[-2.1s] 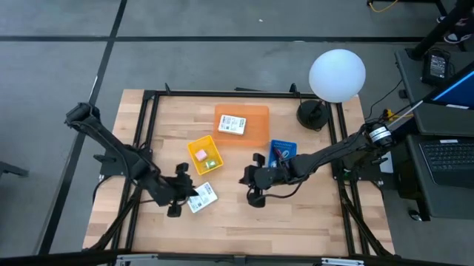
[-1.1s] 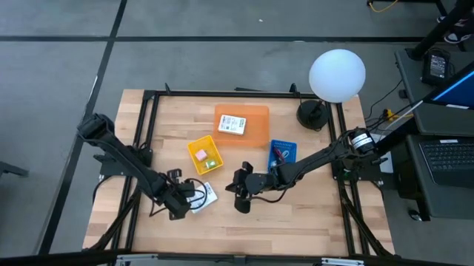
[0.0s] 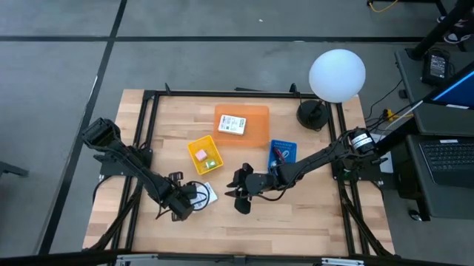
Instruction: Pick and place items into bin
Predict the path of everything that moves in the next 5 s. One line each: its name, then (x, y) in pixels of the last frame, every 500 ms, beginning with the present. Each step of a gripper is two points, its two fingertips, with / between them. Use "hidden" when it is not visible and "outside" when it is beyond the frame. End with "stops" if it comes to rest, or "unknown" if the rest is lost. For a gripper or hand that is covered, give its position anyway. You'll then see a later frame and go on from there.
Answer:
robot's right gripper: (226, 194)/(227, 188) (226, 194)/(227, 188) (226, 194)/(227, 188) (225, 199)/(226, 194) (220, 201)/(222, 196) (218, 201)/(220, 197) (218, 201)/(220, 197) (219, 199)/(221, 195) (219, 195)/(221, 192) (224, 199)/(227, 195) (224, 196)/(226, 192)

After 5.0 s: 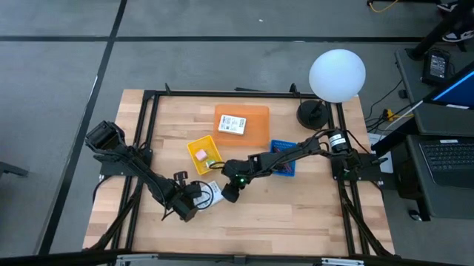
white labelled packet: (208, 195) (208, 195) (209, 194) (209, 194) (209, 194) (208, 195) (207, 196) (207, 197) (208, 199) (211, 191) (215, 175)
robot's right gripper: (224, 196)/(226, 192) (226, 195)/(228, 191) (226, 195)/(229, 190) (226, 194)/(232, 185) (224, 198)/(230, 191) (218, 200)/(225, 193) (215, 201)/(221, 195) (215, 201)/(217, 197) (215, 200)/(216, 200) (220, 192)/(220, 191) (224, 179)/(224, 178)

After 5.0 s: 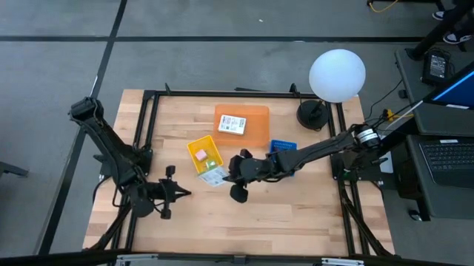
white labelled packet: (215, 175) (220, 160) (228, 145) (238, 130) (244, 126) (247, 127) (249, 127) stops
robot's left gripper: (191, 193)/(191, 193) (194, 200)/(194, 201) (195, 199)/(195, 199) (198, 193)/(198, 193) (199, 192)/(199, 193) (199, 193)/(199, 193) (199, 192)/(199, 193) (199, 193)/(199, 193) (199, 193)/(199, 193) (199, 193)/(199, 193) (200, 188)/(200, 188)
robot's right gripper: (224, 179)/(224, 178) (225, 169)/(225, 168) (237, 141)/(237, 140) (247, 125)/(248, 125) (250, 130)/(250, 130) (253, 130)/(253, 130) (254, 133)/(256, 131) (254, 131)/(256, 129) (253, 131)/(257, 127) (254, 124)/(261, 118) (253, 126)/(258, 121)

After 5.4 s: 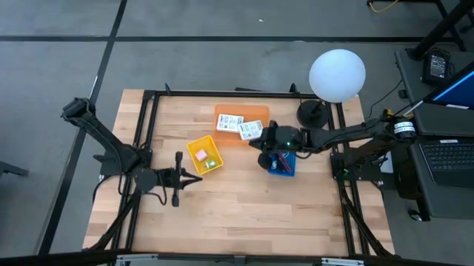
robot's left gripper: (203, 180)/(203, 180) (197, 163)/(197, 163) (183, 147)/(183, 147) (186, 145)/(186, 145) (188, 142)/(188, 142) stops
robot's right gripper: (249, 143)/(249, 143) (248, 157)/(248, 157) (254, 142)/(254, 142) (255, 142)/(255, 142) (253, 144)/(253, 144) (275, 135)/(275, 135) (294, 149)/(294, 149) (294, 151)/(294, 151) (294, 151)/(294, 151) (299, 156)/(299, 156) (298, 156)/(298, 156)

